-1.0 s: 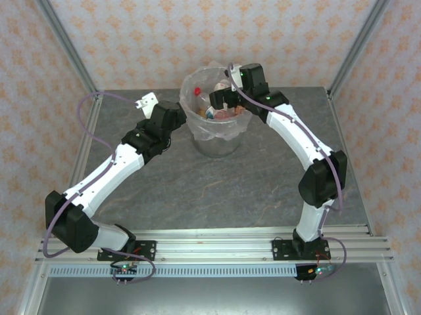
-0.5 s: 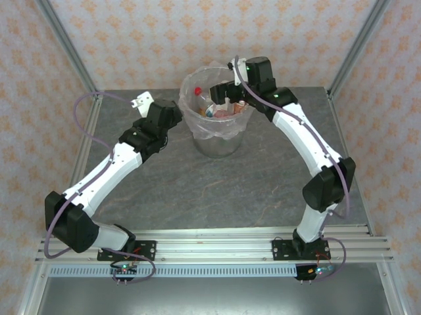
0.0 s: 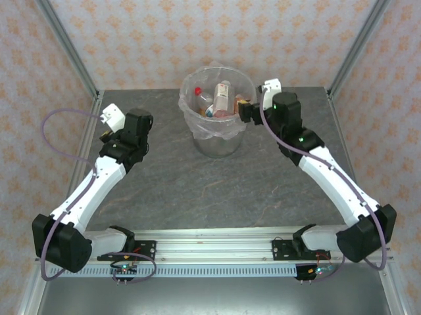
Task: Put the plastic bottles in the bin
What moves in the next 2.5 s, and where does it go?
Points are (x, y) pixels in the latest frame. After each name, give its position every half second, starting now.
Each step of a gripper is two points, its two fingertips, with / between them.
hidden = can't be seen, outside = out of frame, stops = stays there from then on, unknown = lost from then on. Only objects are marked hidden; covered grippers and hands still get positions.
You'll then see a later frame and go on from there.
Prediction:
robot's left gripper: (109, 132)/(131, 115) (94, 155)/(116, 142) (117, 149)/(140, 144) stops
robot's right gripper: (244, 102)/(271, 95) (292, 125)/(317, 132) (297, 145)/(320, 153) (292, 146)/(314, 153) (287, 150)/(309, 156) (286, 143)/(308, 149)

